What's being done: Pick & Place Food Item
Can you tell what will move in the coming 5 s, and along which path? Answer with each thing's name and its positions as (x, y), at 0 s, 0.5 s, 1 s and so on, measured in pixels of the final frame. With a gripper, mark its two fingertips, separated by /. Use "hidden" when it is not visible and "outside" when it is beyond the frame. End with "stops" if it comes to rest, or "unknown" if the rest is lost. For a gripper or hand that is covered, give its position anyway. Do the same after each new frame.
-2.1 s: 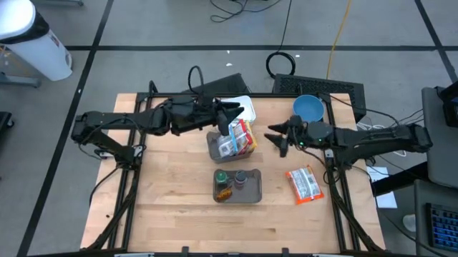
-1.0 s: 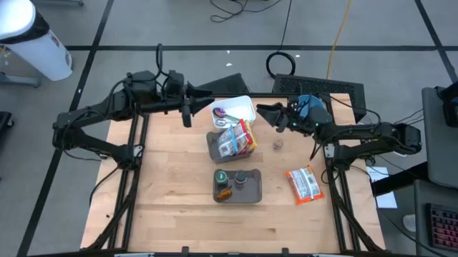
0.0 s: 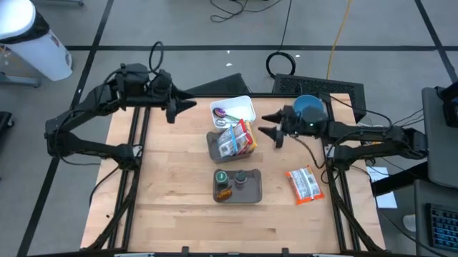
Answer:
small clear shaker jar: (278, 144) hidden (278, 144) (278, 144) (278, 144) (278, 144) (278, 144) (278, 144) (273, 140) (264, 133) (257, 134)
robot's left gripper: (194, 95)/(197, 102) (209, 100)/(212, 106) (215, 106)/(217, 113) (215, 108)/(217, 115) (214, 108)/(217, 114) (214, 108)/(217, 114) (214, 108)/(217, 115) (214, 108)/(217, 115) (213, 109)/(215, 116) (202, 111)/(204, 118) (184, 114)/(186, 121)
robot's right gripper: (258, 126)/(261, 117) (267, 136)/(272, 126) (275, 146)/(281, 137) (274, 146)/(280, 140) (272, 145)/(278, 139) (272, 144)/(277, 139) (273, 144)/(277, 139) (273, 144)/(277, 140) (267, 142)/(271, 137) (259, 135)/(262, 129) (251, 138)/(253, 131)

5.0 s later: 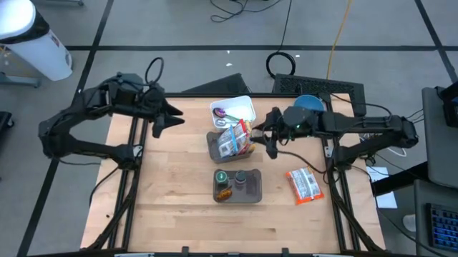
small clear shaker jar: (257, 134) (246, 163) (249, 183) (252, 187) (252, 186) (251, 187) (249, 188) stops
robot's left gripper: (184, 114)/(186, 121) (173, 121)/(173, 130) (177, 127)/(179, 136) (192, 142)/(193, 149) (192, 145)/(193, 152) (192, 143)/(193, 150) (193, 141)/(195, 148) (193, 141)/(195, 147) (193, 141)/(195, 148) (193, 141)/(194, 148) (194, 136)/(195, 144)
robot's right gripper: (251, 138)/(253, 131) (241, 169)/(241, 160) (244, 189)/(244, 180) (249, 190)/(249, 182) (250, 187)/(252, 179) (248, 184)/(250, 176) (245, 189)/(247, 181) (245, 189)/(247, 181) (245, 191)/(246, 182) (245, 194)/(247, 182) (254, 180)/(255, 168)

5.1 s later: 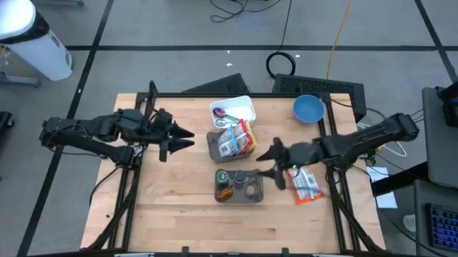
orange ramen packet: (304, 185) (304, 185) (304, 185) (304, 185) (304, 185) (303, 182) (302, 178) (302, 176) (304, 177) (301, 178) (292, 180)
robot's left gripper: (195, 136)/(195, 143) (207, 148)/(206, 156) (232, 154)/(231, 160) (231, 153)/(231, 158) (228, 160)/(229, 165) stops
robot's right gripper: (256, 175)/(256, 162) (277, 174)/(276, 162) (310, 200)/(304, 188) (315, 203)/(313, 190) (313, 208)/(312, 196) (310, 202)/(310, 191) (305, 191)/(306, 184) (308, 188)/(308, 188) (312, 187)/(312, 187) (312, 176)/(312, 176) (304, 170)/(304, 170)

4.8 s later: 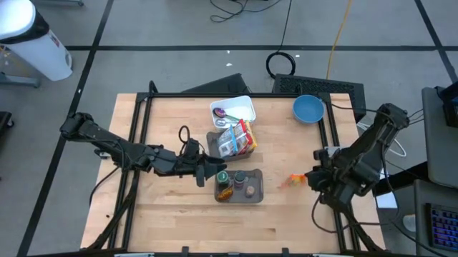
orange ramen packet: (295, 181) (288, 178) (281, 175) (273, 168) (275, 152) stops
robot's left gripper: (226, 161)/(228, 167) (226, 161)/(228, 167) (227, 156)/(229, 161) (236, 140)/(238, 148) (244, 141)/(245, 150) (237, 146)/(239, 155) (236, 147)/(238, 155) stops
robot's right gripper: (307, 172)/(307, 172) (298, 168)/(298, 168) (288, 163)/(288, 163) (271, 161)/(271, 161) (278, 155)/(278, 155) (290, 156)/(290, 155) (303, 158)/(300, 144) (293, 160)/(291, 146) (288, 168)/(285, 154) (290, 168)/(284, 157) (290, 159)/(285, 148)

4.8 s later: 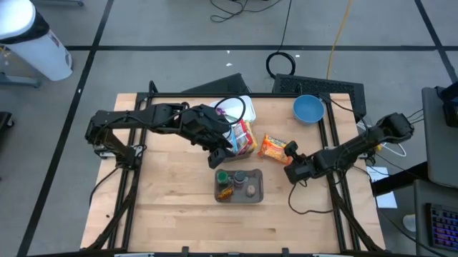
orange ramen packet: (276, 149) (273, 148) (270, 148) (274, 148) (272, 156) (260, 171) (252, 164) (248, 159) (248, 157) stops
robot's left gripper: (232, 147)/(235, 155) (232, 147)/(235, 155) (233, 145)/(235, 153) (233, 144)/(235, 153) (237, 140)/(239, 149) (246, 141)/(246, 150) (251, 141)/(252, 150) (250, 143)/(252, 153) (250, 142)/(251, 151) (249, 148)/(249, 149) (249, 145)/(249, 145)
robot's right gripper: (292, 162)/(285, 152) (288, 154)/(285, 148) (279, 151)/(279, 151) (277, 141)/(277, 141) (275, 146)/(275, 146) (270, 156)/(270, 156) (261, 154)/(261, 154) (254, 153)/(254, 153) (251, 152)/(251, 152) (251, 153)/(251, 153) (252, 156)/(252, 155)

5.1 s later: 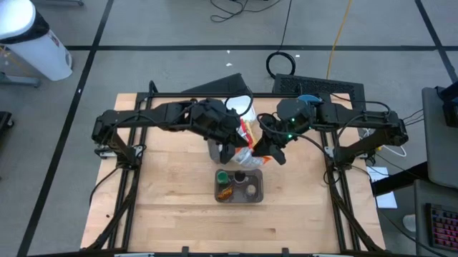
orange ramen packet: (251, 156) (247, 150) (242, 145) (241, 144) (251, 143) (249, 145) (248, 145) (252, 146) (253, 147) (253, 145) (220, 133)
robot's left gripper: (248, 144)/(248, 144) (247, 140)/(247, 140) (244, 131)/(244, 131) (244, 130)/(244, 131) (249, 126)/(249, 128) (247, 117)/(247, 125) (251, 126)/(250, 134) (254, 137)/(253, 144) (253, 141)/(253, 144) (253, 140)/(252, 140) (222, 126)/(222, 126)
robot's right gripper: (252, 157)/(252, 154) (258, 148)/(258, 140) (262, 143)/(262, 134) (262, 139)/(263, 135) (262, 137)/(262, 137) (263, 139)/(263, 139) (261, 141)/(261, 141) (259, 140)/(259, 140) (259, 140)/(259, 140) (259, 139)/(259, 139) (256, 123)/(257, 116)

